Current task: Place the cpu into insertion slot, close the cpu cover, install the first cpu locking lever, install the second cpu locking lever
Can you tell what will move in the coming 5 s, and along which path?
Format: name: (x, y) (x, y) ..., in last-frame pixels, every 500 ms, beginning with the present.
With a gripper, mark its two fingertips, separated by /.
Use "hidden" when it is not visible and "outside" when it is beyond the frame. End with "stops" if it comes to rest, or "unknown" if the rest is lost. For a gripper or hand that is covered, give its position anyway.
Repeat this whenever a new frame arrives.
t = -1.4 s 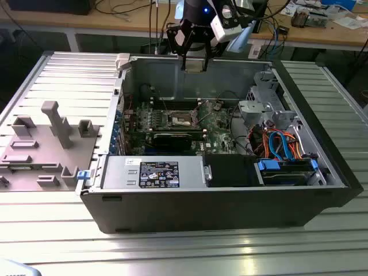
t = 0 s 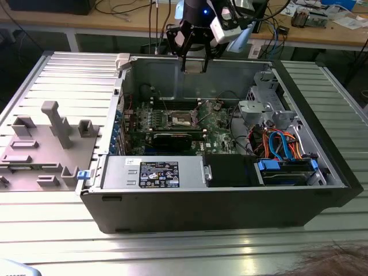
silver CPU chip: (194, 67) (194, 69) (193, 70) (193, 71) (193, 71) (193, 72) (193, 74) (193, 76) (192, 78) stops
gripper: (202, 71)/(184, 70) (202, 72)/(184, 71) (202, 72)/(184, 71) (202, 73)/(184, 72) (201, 76)/(184, 75) (201, 76)/(184, 75) (201, 79)/(183, 78) (201, 80)/(183, 79) (201, 81)/(183, 80) (200, 82)/(183, 81) (200, 84)/(183, 83)

